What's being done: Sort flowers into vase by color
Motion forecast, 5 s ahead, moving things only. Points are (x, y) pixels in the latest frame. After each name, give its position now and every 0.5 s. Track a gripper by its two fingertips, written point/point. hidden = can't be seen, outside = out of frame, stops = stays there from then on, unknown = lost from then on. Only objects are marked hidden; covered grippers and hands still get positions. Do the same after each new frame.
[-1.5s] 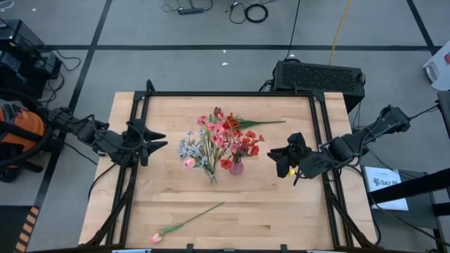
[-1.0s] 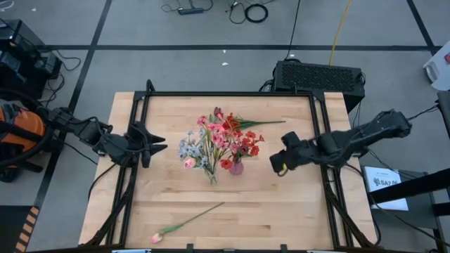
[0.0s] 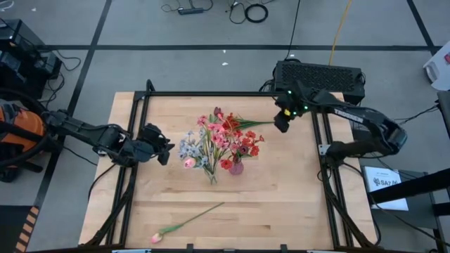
red flower bunch with green stem: (245, 123) (245, 123) (245, 123) (246, 123) (249, 123) (265, 118) (275, 114) (281, 116) (271, 150) (267, 154) (258, 150)
robot's left gripper: (170, 140)/(175, 145) (170, 140)/(175, 144) (170, 138)/(175, 141) (171, 137)/(176, 141) (171, 141)/(176, 144) (171, 148)/(175, 153) stops
robot's right gripper: (273, 119)/(273, 119) (269, 117)/(269, 117) (260, 122)/(259, 116) (256, 127)/(255, 119) (259, 128)/(259, 126) (275, 125)/(275, 124) (284, 135)/(284, 135) (275, 132)/(275, 132) (263, 157)/(263, 157) (252, 155)/(252, 155) (246, 154)/(246, 154)

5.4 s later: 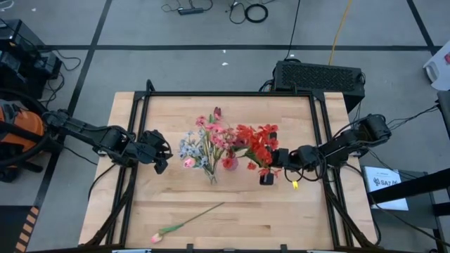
red flower bunch with green stem: (257, 148) (256, 147) (252, 147) (242, 149) (236, 151) (233, 151) (236, 153) (239, 154) (245, 152) (251, 150) (252, 150)
pink glass vase: (231, 162) (231, 162) (232, 162) (233, 163) (238, 166) (239, 167) (240, 166) hidden hidden (246, 162) (246, 162)
robot's right gripper: (246, 154)/(246, 154) (243, 150)/(243, 150) (239, 152)/(239, 152) (235, 154)/(235, 154) (234, 158)/(234, 158) (235, 160)/(235, 160) (235, 161)/(235, 159) (236, 163)/(237, 158) (245, 157)/(246, 152) (247, 157)/(248, 152) (258, 157)/(259, 152)

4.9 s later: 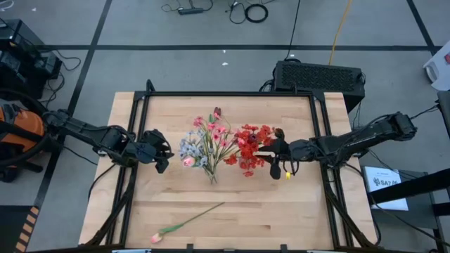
dark red tulip: (214, 131) (214, 131) (214, 131) (214, 131) (214, 131) (207, 127) (189, 115) (171, 104) (173, 105) (204, 124) (236, 144)
robot's left gripper: (171, 148)/(174, 154) (173, 147)/(176, 153) (163, 139)/(168, 143) (172, 132)/(178, 134) (197, 126)/(202, 128) (204, 127)/(209, 131) (193, 127)/(193, 127) (175, 105)/(175, 105) (165, 96)/(165, 97) (190, 116)/(190, 116) (237, 150)/(237, 150)
robot's right gripper: (254, 155)/(255, 150) (277, 161)/(279, 158) (280, 159)/(283, 156) (278, 156)/(280, 153) (276, 155)/(278, 152) (276, 155)/(278, 152) (276, 155)/(278, 152) (276, 153)/(278, 151) (280, 154)/(283, 152) (292, 162)/(292, 162) (290, 169)/(290, 169)

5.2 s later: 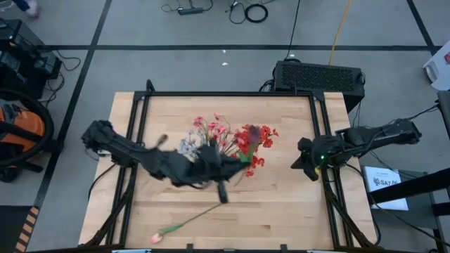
dark red tulip: (248, 152) (259, 149) (271, 146) (273, 145) (274, 146) (281, 144) (291, 139) (295, 140) (293, 145) stops
robot's left gripper: (250, 161)/(250, 161) (269, 165)/(269, 165) (273, 155)/(273, 155) (274, 154)/(275, 154) (275, 154)/(276, 155) (275, 154)/(277, 157) (261, 144)/(263, 152) (198, 117)/(202, 123) (180, 122)/(184, 126) (180, 124)/(184, 129) (181, 126)/(185, 130)
robot's right gripper: (291, 168)/(291, 168) (285, 163)/(285, 163) (283, 164)/(280, 160) (275, 166)/(271, 159) (270, 164)/(268, 160) (269, 163)/(269, 163) (284, 153)/(284, 153) (287, 159)/(287, 159) (285, 154)/(285, 154) (271, 157)/(271, 157) (281, 149)/(281, 149)

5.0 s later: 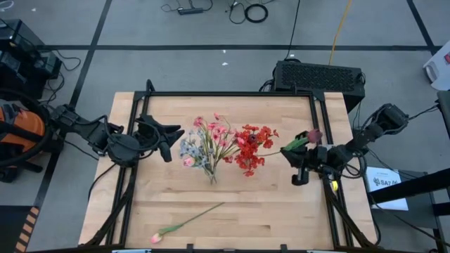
dark red tulip: (293, 144) (281, 143) (265, 143) (255, 151) (256, 153) (261, 155) (263, 158) stops
robot's left gripper: (181, 126)/(185, 130) (181, 126)/(185, 130) (181, 125)/(185, 129) (181, 125)/(185, 129) (181, 125)/(185, 130) (181, 126)/(185, 130) (182, 127)/(186, 131) (182, 127)/(186, 131) (184, 132)/(187, 137) (195, 168)/(196, 172) (186, 209)/(186, 210)
robot's right gripper: (281, 149)/(281, 149) (275, 144)/(275, 144) (258, 147)/(258, 147) (250, 154)/(250, 154) (249, 156)/(249, 154) (250, 160)/(251, 154) (253, 162)/(255, 153) (267, 162)/(268, 154) (281, 171)/(281, 166) (284, 169)/(285, 166) (284, 169)/(284, 165)

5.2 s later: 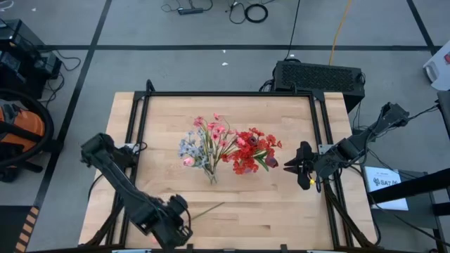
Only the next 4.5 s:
light pink tulip: (182, 225) (182, 225) (182, 225) (182, 225) (187, 222) (196, 217) (204, 212) (212, 212) (217, 212) (217, 212)
robot's left gripper: (180, 222)/(181, 222) (168, 226)/(174, 232) (161, 226)/(166, 235) (159, 225)/(161, 233) (164, 228)/(164, 229) (172, 223)/(172, 223) (183, 225)/(183, 226) (195, 230)/(195, 230) stops
robot's right gripper: (284, 169)/(284, 166) (285, 172)/(285, 169) (280, 183)/(280, 179) (269, 206)/(269, 206) (260, 224)/(260, 224) (239, 238)/(239, 238) (233, 222)/(233, 222) (213, 218)/(213, 218) (215, 213)/(214, 208) (217, 211)/(215, 208)

